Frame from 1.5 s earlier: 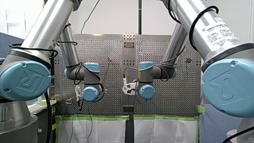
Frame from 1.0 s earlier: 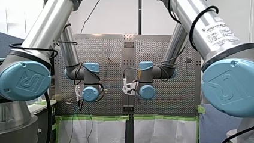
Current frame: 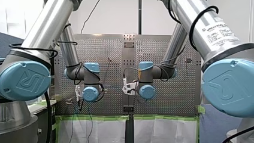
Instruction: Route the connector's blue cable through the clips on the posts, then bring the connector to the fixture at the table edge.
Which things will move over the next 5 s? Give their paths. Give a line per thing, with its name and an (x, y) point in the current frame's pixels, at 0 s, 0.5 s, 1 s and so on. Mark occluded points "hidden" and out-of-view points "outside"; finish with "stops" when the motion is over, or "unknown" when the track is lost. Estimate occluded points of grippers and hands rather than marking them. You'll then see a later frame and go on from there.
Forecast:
blue cable with connector: (89, 107) (89, 108) (89, 108) (89, 108) (89, 109) (89, 110) (91, 110) (93, 107) (94, 102) (94, 96) (92, 92)
robot's left gripper: (100, 87) (100, 87) (100, 87) (100, 90) (100, 91) (100, 91) (100, 91) (103, 86) (101, 76) (101, 63) (97, 56)
robot's right gripper: (136, 84) (136, 84) (136, 84) (136, 84) (136, 84) (138, 91) (139, 96) (135, 86) (136, 74) (138, 59) (141, 54)

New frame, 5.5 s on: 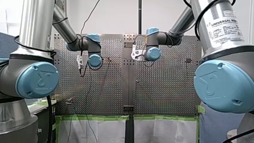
blue cable with connector: (88, 93) (93, 93) (93, 93) (92, 94) (92, 94) (93, 94) (94, 94) (95, 94) stops
robot's left gripper: (96, 59) (100, 58) (101, 59) (100, 60) (102, 61) (102, 61) (101, 62) (101, 59) stops

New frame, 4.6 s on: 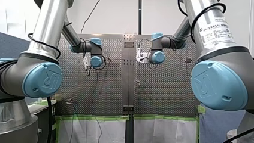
blue cable with connector: (96, 94) (97, 94) (97, 94) (98, 94) (101, 94) stops

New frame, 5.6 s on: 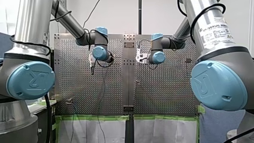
robot's left gripper: (110, 59) (118, 56) (118, 58) (118, 59) (117, 57) (118, 61) (117, 60) (117, 60) (118, 59) (118, 59) (121, 62)
robot's right gripper: (145, 60) (145, 60) (145, 61) (145, 61) (145, 61) (145, 61) (145, 61) (145, 61) (145, 62) (145, 62) (146, 65)

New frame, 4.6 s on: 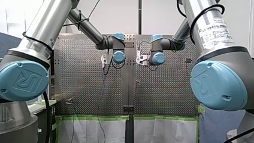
blue cable with connector: (102, 94) (101, 95) (101, 95) (101, 97) (102, 98) (103, 99) stops
robot's left gripper: (118, 59) (121, 64) (121, 68) (124, 76) (126, 80) (126, 84) (127, 84) (128, 86) (130, 84) (130, 83) (130, 82)
robot's right gripper: (145, 62) (146, 66) (147, 70) (149, 74) (152, 76) (154, 84) (155, 83) (157, 83) (160, 83) (161, 82) (162, 82)

